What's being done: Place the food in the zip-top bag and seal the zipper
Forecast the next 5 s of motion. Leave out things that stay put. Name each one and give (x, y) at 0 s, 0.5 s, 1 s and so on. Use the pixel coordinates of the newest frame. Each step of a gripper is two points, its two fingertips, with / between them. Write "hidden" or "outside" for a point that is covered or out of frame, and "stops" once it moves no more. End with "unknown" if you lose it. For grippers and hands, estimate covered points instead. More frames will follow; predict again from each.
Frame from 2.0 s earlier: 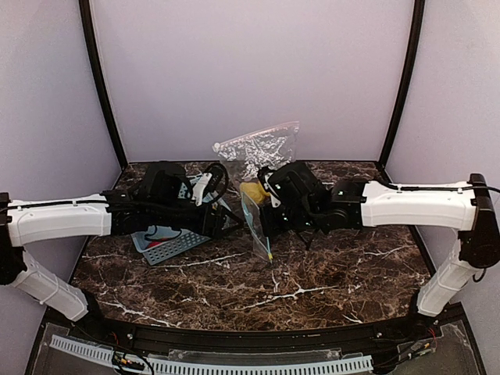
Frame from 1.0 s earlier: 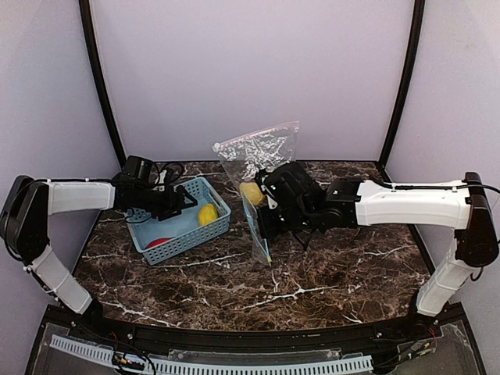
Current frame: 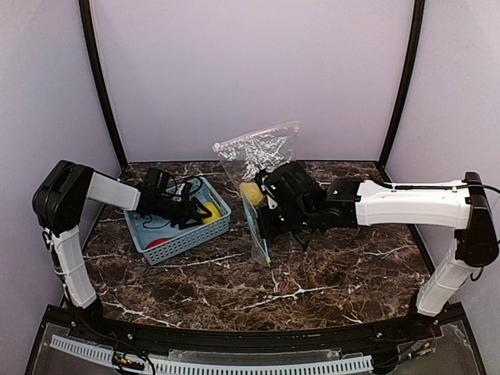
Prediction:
clear zip-top bag with blue zipper: (256, 230) (256, 231) (253, 232) (248, 235) (246, 237) (244, 243) (243, 244) (241, 237) (234, 227) (229, 222) (227, 220)
left gripper: (212, 213)/(202, 223) (211, 215)/(200, 223) (215, 203)/(207, 212) (230, 198)/(228, 202) (237, 208)/(234, 212) (232, 220)/(229, 224) (228, 222)/(226, 226) (224, 219)/(223, 222) (221, 208)/(219, 212) (215, 208)/(214, 211) (216, 208)/(214, 212)
right gripper: (262, 235)/(265, 238) (261, 236)/(265, 239) (257, 231)/(259, 234) (251, 224)/(253, 228) (245, 226)/(248, 230) (238, 234)/(240, 237) (240, 233)/(243, 237) (249, 225)/(252, 229) (249, 230)/(251, 234) (243, 233)/(245, 236) (237, 229)/(240, 232)

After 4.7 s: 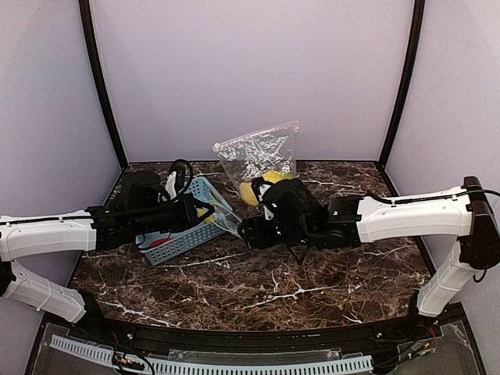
clear zip-top bag with blue zipper: (227, 219) (226, 220) (230, 228) (230, 227) (228, 222) (229, 222) (230, 223) (240, 227) (249, 232) (247, 232) (245, 231)
left gripper: (215, 208)/(213, 211) (216, 209)/(214, 212) (216, 214)/(214, 217) (215, 211)/(213, 214) (214, 207)/(212, 211) (213, 210)/(212, 214) (211, 213)/(210, 216) (198, 208)/(196, 212) (185, 203)/(182, 207) (175, 230)/(166, 235) (170, 240)/(159, 246)
right gripper: (238, 229)/(241, 233) (237, 228)/(239, 232) (236, 226)/(238, 230) (240, 226)/(243, 230) (245, 226)/(247, 230) (245, 224)/(247, 228) (246, 223)/(248, 227) (258, 229)/(260, 233) (270, 236)/(272, 239) stops

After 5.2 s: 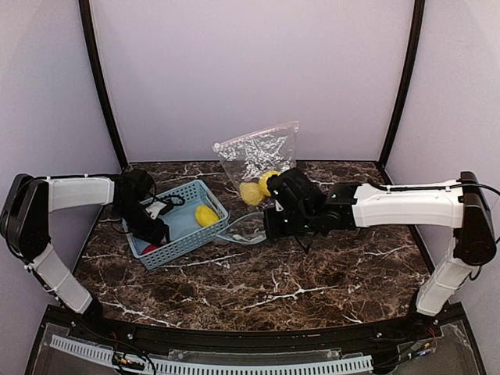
clear zip-top bag with blue zipper: (244, 230) (245, 233) (245, 232) (245, 232) (241, 231) (227, 236) (221, 250) (222, 251) (227, 252) stops
red-orange mango: (156, 249) (156, 245) (156, 246) (155, 246) (154, 222) (189, 201) (218, 201) (226, 228) (223, 242) (227, 258) (226, 259)
left gripper: (169, 240)/(158, 246) (166, 231)/(155, 234) (166, 238)/(155, 244) (164, 240)/(153, 246) (161, 216)/(159, 223) (194, 200)/(191, 207) (221, 203)/(218, 210) (230, 231)/(225, 238) (226, 245)/(222, 251) (225, 253)/(221, 258) (224, 245)/(219, 250)
right gripper: (266, 235)/(269, 238) (267, 237)/(270, 241) (268, 237)/(270, 241) (267, 237)/(270, 240) (263, 229)/(265, 233) (247, 226)/(249, 230) (241, 236)/(244, 239) (240, 236)/(243, 239) (240, 239)/(243, 242) stops

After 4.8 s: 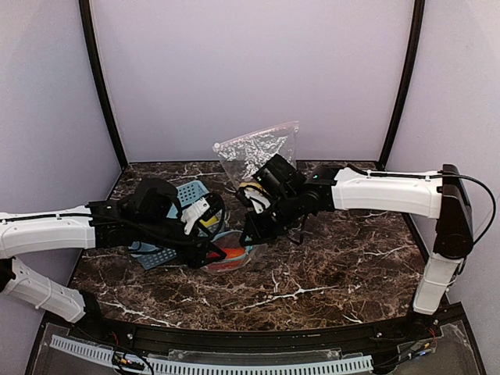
yellow oblong toy food: (205, 218) (205, 218) (205, 218) (205, 218) (205, 218) (205, 219) (197, 212) (190, 205) (187, 201) (208, 220) (227, 238)
left gripper: (226, 254)/(221, 259) (219, 227)/(216, 233) (203, 214)/(199, 220) (197, 206)/(181, 219) (205, 209)/(190, 224) (208, 211)/(194, 226) (201, 204)/(189, 218) (193, 197)/(183, 210) (190, 195)/(181, 205) (213, 218)/(205, 227) (233, 240)/(226, 247)

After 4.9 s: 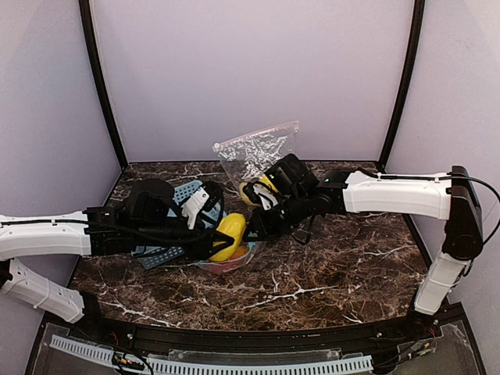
clear zip-top bag with blue zipper: (230, 253) (233, 253) (235, 252) (237, 253) (238, 254) (236, 260) (235, 265) (238, 263) (237, 258) (232, 257) (232, 256)
red-orange mango: (229, 259) (233, 257) (236, 256) (241, 254) (243, 254) (239, 261) (240, 267) (244, 265) (244, 262) (236, 262) hidden
yellow oblong toy food: (227, 237) (226, 245) (225, 251) (226, 254) (225, 256) (219, 261) (218, 268) (226, 266) (231, 259) stops
left gripper: (233, 239)/(226, 246) (232, 247)/(225, 254) (233, 253)/(225, 260) (234, 256)/(226, 263) (234, 257)/(226, 265) (228, 262)/(219, 269) (227, 268)/(217, 274) (236, 265)/(226, 271) (241, 257)/(233, 266) (238, 242)/(229, 250) (216, 250)/(211, 255)
right gripper: (243, 237)/(246, 241) (245, 237)/(248, 240) (246, 237)/(248, 241) (244, 237)/(246, 241) (243, 240)/(245, 243) (237, 244)/(240, 247) (234, 250)/(236, 254) (234, 251)/(236, 254) (234, 248)/(236, 251) (239, 253)/(241, 256) (240, 253)/(242, 256)

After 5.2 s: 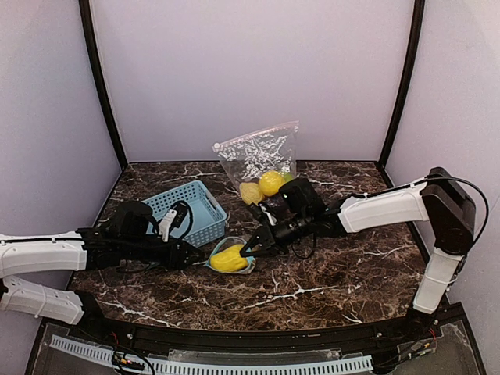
yellow oblong toy food: (230, 259) (230, 260) (232, 260) (236, 257) (241, 258) (246, 261) (251, 264) stops
left gripper: (205, 255)/(202, 259) (209, 259)/(206, 263) (211, 261)/(209, 264) (213, 252)/(211, 255) (214, 250)/(212, 253) (214, 254)/(211, 257) (213, 258)/(211, 261) (212, 258)/(210, 261) (209, 257)/(206, 260) stops
right gripper: (240, 252)/(242, 255) (240, 252)/(243, 255) (242, 252)/(244, 255) (248, 247)/(251, 250) (248, 248)/(253, 252) (242, 254)/(252, 258) (237, 259)/(252, 263) (242, 259)/(257, 264) (265, 257)/(269, 261) stops

